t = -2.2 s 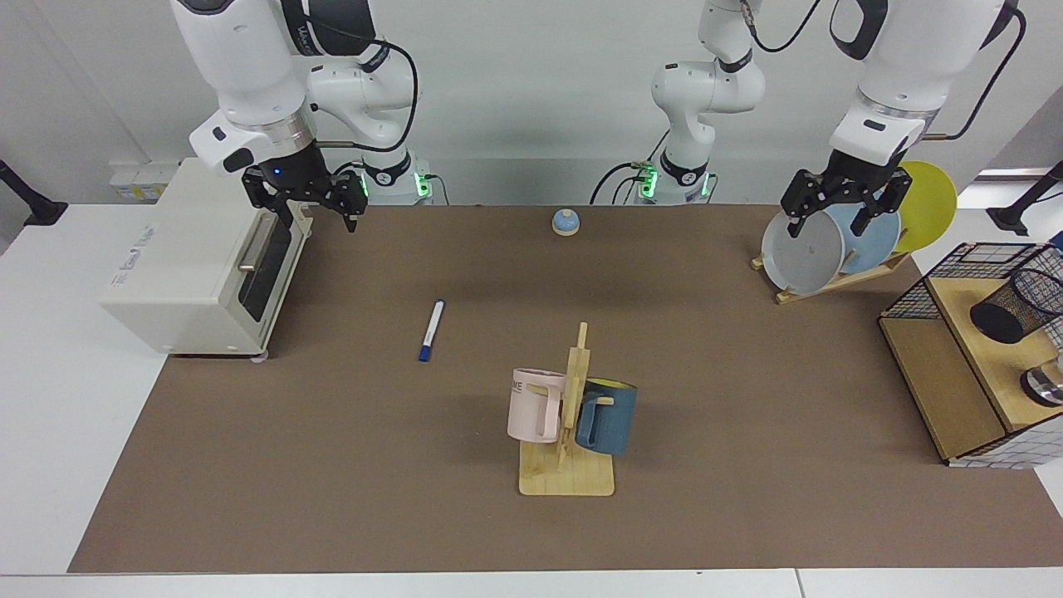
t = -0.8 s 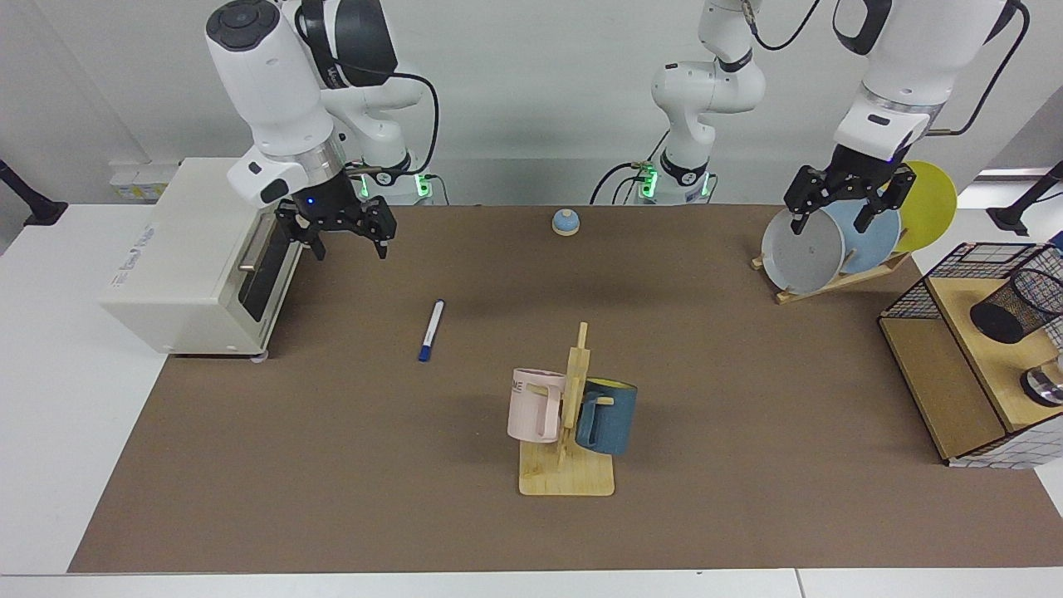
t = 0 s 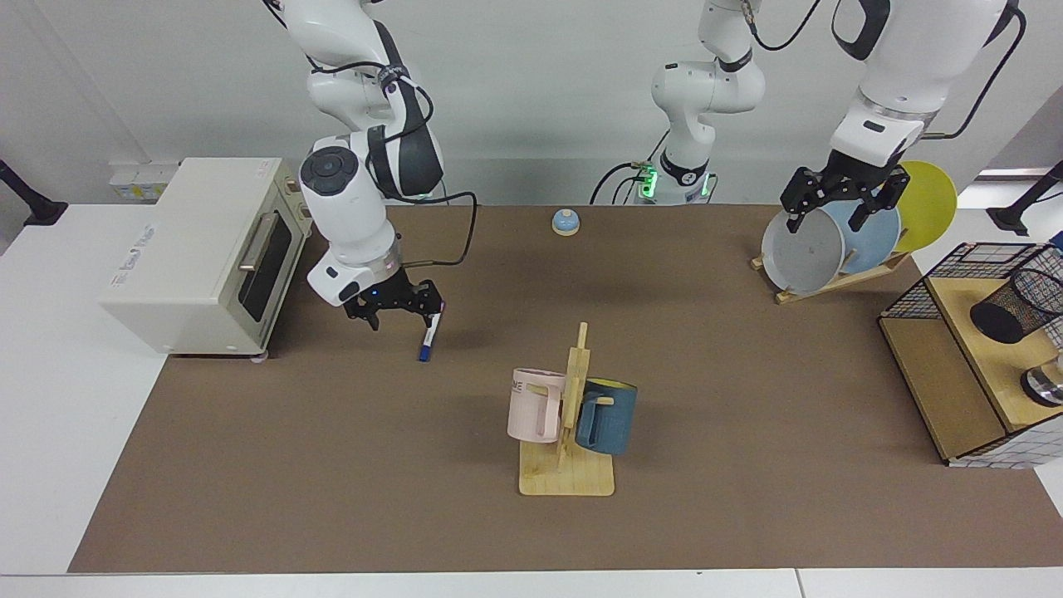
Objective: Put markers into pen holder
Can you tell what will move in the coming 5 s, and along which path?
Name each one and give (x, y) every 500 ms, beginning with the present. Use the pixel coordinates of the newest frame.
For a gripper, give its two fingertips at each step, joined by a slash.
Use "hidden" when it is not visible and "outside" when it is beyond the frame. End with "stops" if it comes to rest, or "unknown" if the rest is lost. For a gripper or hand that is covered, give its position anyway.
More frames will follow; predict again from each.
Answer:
white marker with blue cap: (430, 331) (430, 331) (430, 331) (432, 331) (440, 319) (457, 293) (497, 263) (538, 247) (555, 244) stops
left gripper: (375, 329)/(430, 326) (398, 348)/(446, 350) (410, 354)/(441, 355) (420, 352)/(432, 354) (428, 341)/(438, 344) (442, 315)/(451, 318) (476, 284)/(486, 288) (513, 265)/(522, 270) (530, 259)/(538, 266) stops
right gripper: (791, 231)/(855, 229) (786, 236)/(849, 232) (781, 237)/(842, 234) (781, 238)/(840, 234) (776, 237)/(837, 236) (754, 230)/(817, 242) (728, 219)/(783, 249) (686, 203)/(728, 246) (617, 190)/(649, 234) (570, 189)/(600, 232) (565, 206)/(582, 234)

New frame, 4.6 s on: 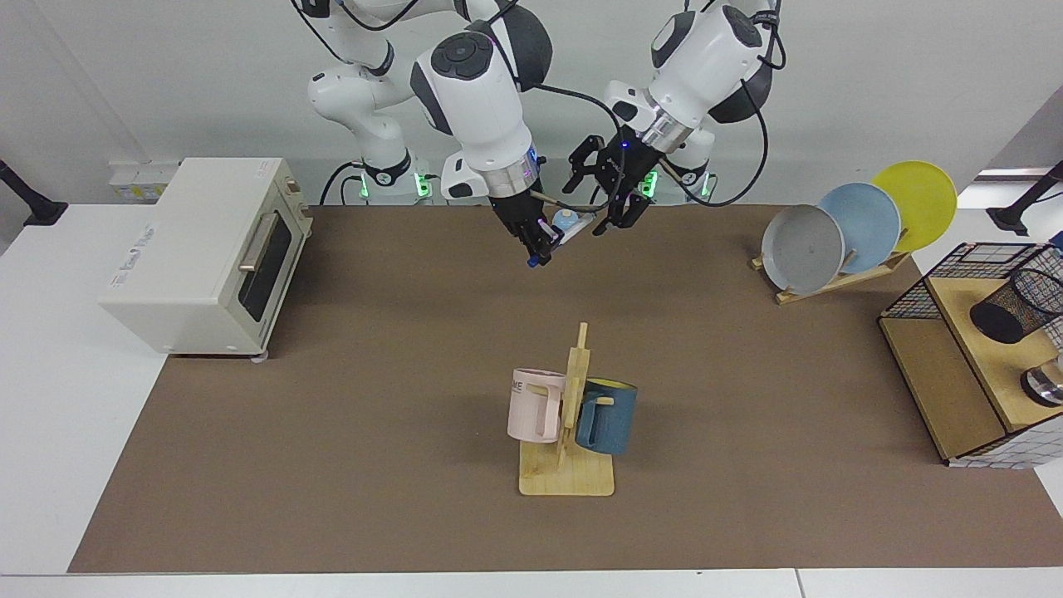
white marker with blue cap: (561, 241) (561, 239) (560, 238) (560, 236) (569, 241) (578, 244) (676, 261) (767, 275) (851, 269) (973, 262) (1037, 263)
left gripper: (536, 256)/(545, 262) (536, 254)/(545, 261) (534, 252)/(543, 259) (487, 255)/(521, 278) (377, 270)/(431, 280) (319, 272)/(381, 276) (308, 252)/(372, 254) (305, 238)/(370, 239) (297, 231)/(364, 231) (291, 228)/(357, 228) (289, 228)/(355, 228)
right gripper: (565, 191)/(595, 234) (565, 211)/(578, 234) (571, 223)/(578, 231) (572, 223)/(579, 231) (582, 225)/(589, 233) (591, 227)/(598, 235) (687, 242)/(695, 248) (778, 253)/(787, 258) (867, 249)/(877, 254) (998, 241)/(1008, 246) outside

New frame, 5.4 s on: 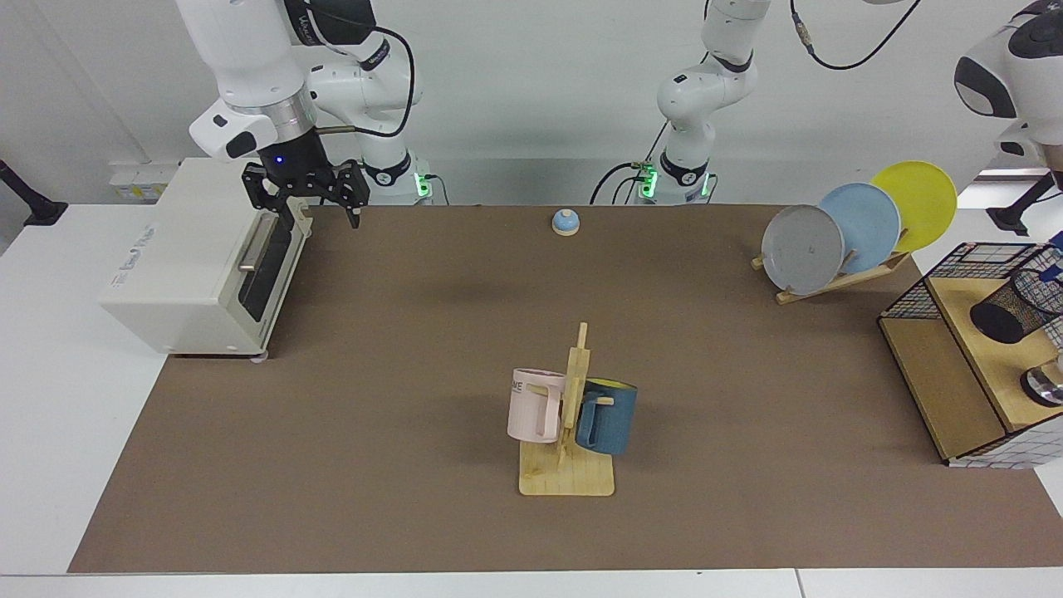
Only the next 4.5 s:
white marker with blue cap: (1058, 266) (1046, 279) (1040, 284) (1030, 305) stops
right gripper: outside outside outside outside (1030, 261)/(1061, 279) (811, 281)/(879, 299) (748, 281)/(808, 280) (746, 278)/(806, 276) (762, 279)/(820, 274) (772, 262)/(833, 257)

